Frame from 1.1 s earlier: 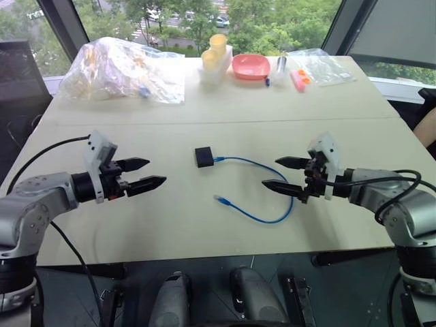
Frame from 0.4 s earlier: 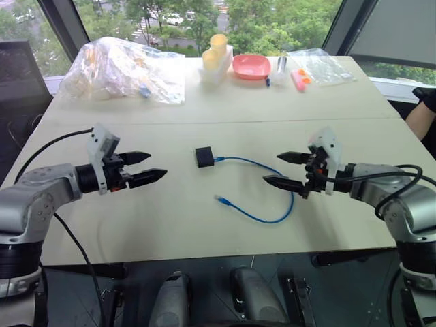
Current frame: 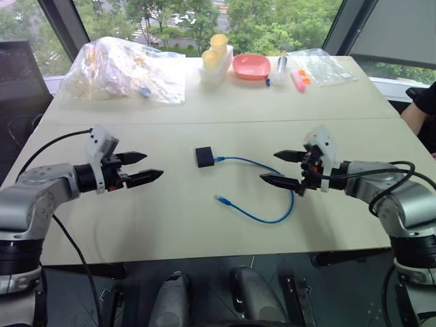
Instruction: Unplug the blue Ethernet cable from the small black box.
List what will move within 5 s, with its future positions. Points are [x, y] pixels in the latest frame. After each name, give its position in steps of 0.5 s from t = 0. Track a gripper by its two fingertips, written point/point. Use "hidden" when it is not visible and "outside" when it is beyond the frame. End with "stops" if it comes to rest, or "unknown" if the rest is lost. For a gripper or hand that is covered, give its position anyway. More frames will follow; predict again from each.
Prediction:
small black box: [204, 157] [200, 157] [201, 157] [202, 131] [203, 114] [202, 115] [202, 116] [203, 116] [198, 112] [192, 105] [193, 108]
blue Ethernet cable: [258, 191] [253, 191] [255, 193] [252, 177] [252, 165] stops
left gripper: [147, 155]/[163, 172] [144, 151]/[153, 174] [136, 159]/[149, 181] [166, 125]/[176, 138] [187, 110]/[196, 119] [189, 107]/[201, 117] [192, 104]/[206, 115] [201, 108]/[208, 112] [199, 104]/[205, 106] [196, 98]/[200, 100] [196, 100]/[201, 102]
right gripper: [273, 155]/[259, 176] [225, 150]/[216, 171] [217, 160]/[213, 165] [218, 133]/[217, 137] [219, 116]/[219, 121] [219, 117]/[219, 122] [219, 119]/[219, 123] [219, 119]/[219, 124] [225, 109]/[220, 115] [230, 97]/[218, 106] [220, 109]/[208, 120]

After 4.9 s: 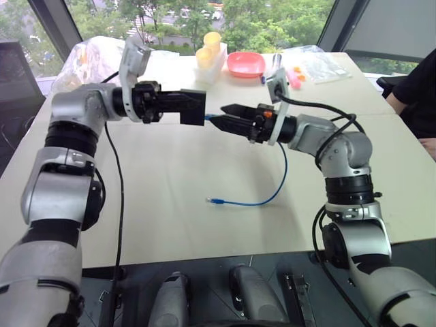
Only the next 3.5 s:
small black box: [193, 108] [193, 108] [193, 109] [190, 110] [183, 116] [185, 128] [187, 141] [189, 147]
blue Ethernet cable: [251, 162] [251, 163] [250, 163] [250, 163] [258, 166] [265, 171] [272, 176] [275, 178]
left gripper: [196, 99]/[201, 102] [197, 101]/[202, 104] [197, 102]/[202, 104] [194, 102]/[198, 105] [186, 108]/[192, 111] [188, 118]/[196, 123] [189, 129]/[201, 135] [184, 129]/[204, 141]
right gripper: [220, 108]/[208, 119] [219, 110]/[206, 123] [215, 111]/[204, 122] [212, 119]/[208, 122] [230, 126]/[224, 130] [245, 127]/[233, 133] [260, 128]/[241, 137] [266, 130]/[245, 140]

